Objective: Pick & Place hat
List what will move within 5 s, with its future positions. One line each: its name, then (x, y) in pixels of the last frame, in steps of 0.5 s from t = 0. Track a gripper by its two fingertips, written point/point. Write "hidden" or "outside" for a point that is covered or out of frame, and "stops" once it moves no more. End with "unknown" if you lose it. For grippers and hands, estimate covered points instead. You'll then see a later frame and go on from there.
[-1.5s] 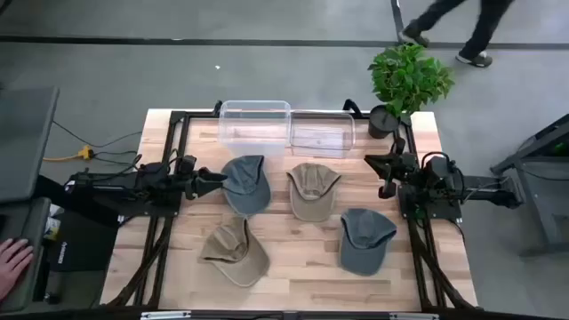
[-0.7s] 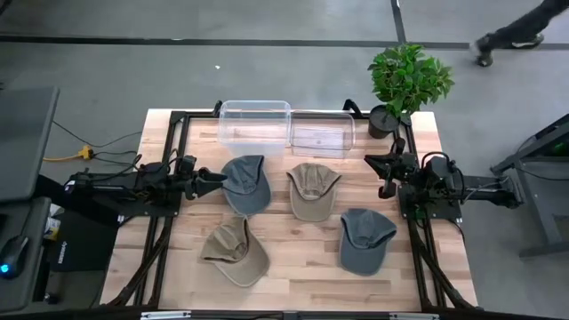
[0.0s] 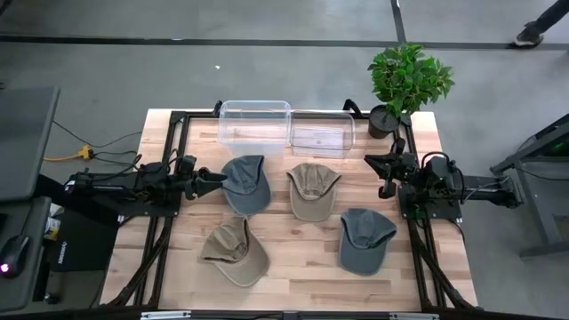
robot's right gripper: (364, 158)/(364, 156) (364, 158)/(364, 156) (364, 158)/(364, 156) (364, 158)/(364, 156) (364, 158)/(364, 156) (364, 158)/(364, 156) (364, 158)/(364, 156) (364, 158)/(365, 156) (366, 152)/(367, 151) (371, 157)/(372, 155) (379, 193)/(380, 193)

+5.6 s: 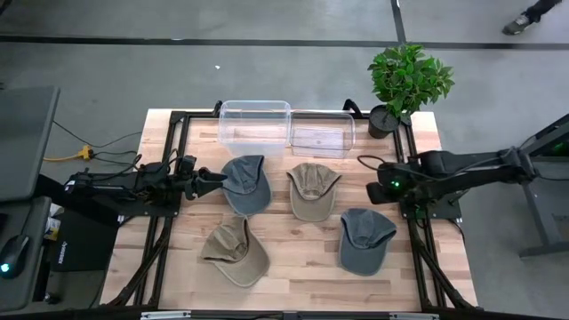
dark blue-gray cap: (365, 240) (365, 240) (365, 240) (365, 240) (365, 240) (365, 240) (363, 240) (360, 242) (352, 243) (346, 236) (339, 210)
robot's right gripper: (377, 203)/(379, 203) (371, 212)/(384, 212) (382, 224)/(398, 225) (388, 227)/(405, 228) (382, 231)/(397, 233) (377, 233)/(392, 236) (381, 236)/(389, 238) (383, 239)/(384, 239) (371, 236)/(371, 236) (362, 230)/(362, 230) (347, 200)/(347, 200)

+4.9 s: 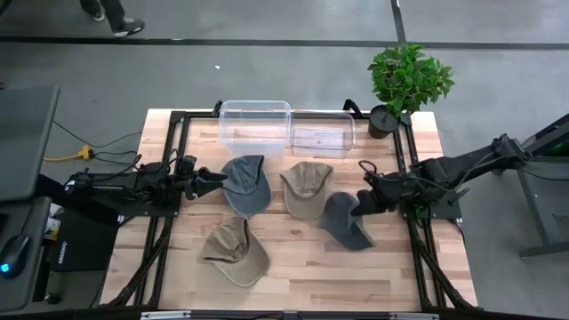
dark blue-gray cap: (345, 221) (323, 180) (324, 152) (319, 132) (319, 129) (318, 126) (322, 120) (321, 120) (324, 122) stops
khaki cap: (307, 189) (295, 184) stops
robot's right gripper: (351, 213)/(351, 213) (344, 181)/(344, 181) (343, 155)/(343, 155) (338, 136)/(338, 135) (333, 118)/(333, 118) (336, 118)/(336, 118) (334, 120)/(334, 121) (334, 125)/(337, 126) (332, 127)/(341, 129) (347, 133)/(357, 137) (349, 150)/(359, 152)

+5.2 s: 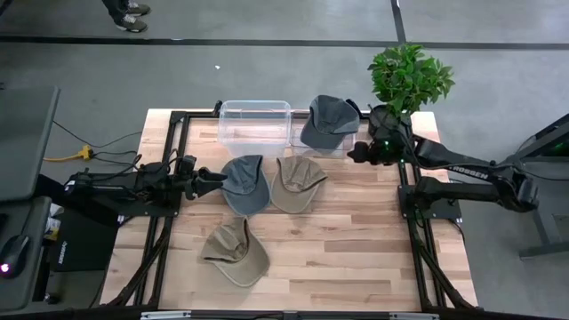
robot's right gripper: (346, 154)/(356, 156) (341, 169)/(349, 163) (337, 193)/(337, 178) (327, 194)/(324, 177) (327, 192)/(319, 179) (320, 187)/(313, 175) (317, 190)/(310, 177) (314, 188)/(309, 177) (313, 180)/(312, 179) (314, 174)/(314, 174) (315, 172)/(315, 171)

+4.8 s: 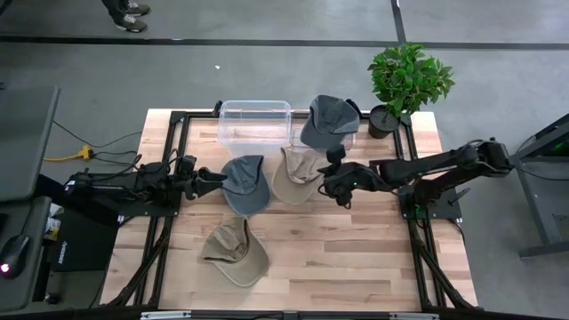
khaki cap: (299, 175) (296, 175) (296, 176) (297, 175) (297, 178) (296, 180) (295, 180) (291, 182) (287, 187) (285, 192) (282, 198)
robot's left gripper: (226, 178)/(223, 184) (226, 178)/(223, 184) (226, 176)/(223, 182) (225, 170)/(223, 175) (225, 171)/(222, 175) (224, 169)/(220, 171) (223, 168)/(219, 166) (228, 165)/(224, 161) (240, 165)/(240, 161) (248, 168)/(252, 164) (259, 187)/(265, 181)
robot's right gripper: (317, 172)/(317, 172) (314, 169)/(314, 169) (317, 170)/(316, 169) (317, 169)/(317, 169) (317, 172)/(316, 171) (317, 171)/(317, 171) (317, 172)/(316, 171) (311, 173)/(311, 173) (300, 178)/(300, 178) (300, 195)/(299, 195) (300, 199)/(300, 199)

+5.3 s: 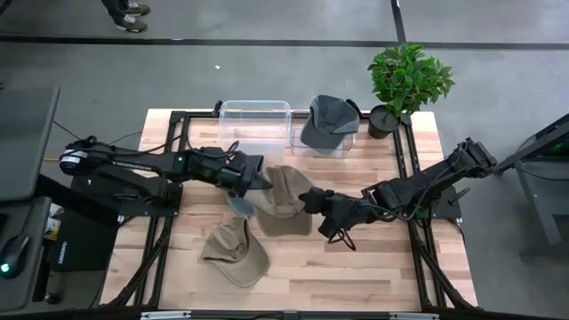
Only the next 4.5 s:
khaki cap: (281, 201) (281, 198) (281, 196) (284, 194) (276, 170) (268, 138) (262, 112) (262, 113) (262, 119) (258, 124)
robot's left gripper: (265, 192)/(272, 186) (268, 195)/(270, 193) (269, 193)/(269, 193) (269, 193)/(269, 193) (271, 174)/(271, 174) (255, 119)/(255, 119) (245, 96)/(245, 96) (252, 102)/(252, 102) (246, 111)/(247, 110) (237, 113)/(248, 106)
robot's right gripper: (300, 198)/(300, 198) (300, 196)/(300, 196) (301, 196)/(299, 195) (311, 192)/(308, 182) (327, 203)/(330, 187) (325, 203)/(331, 188) (321, 200)/(328, 185) stops

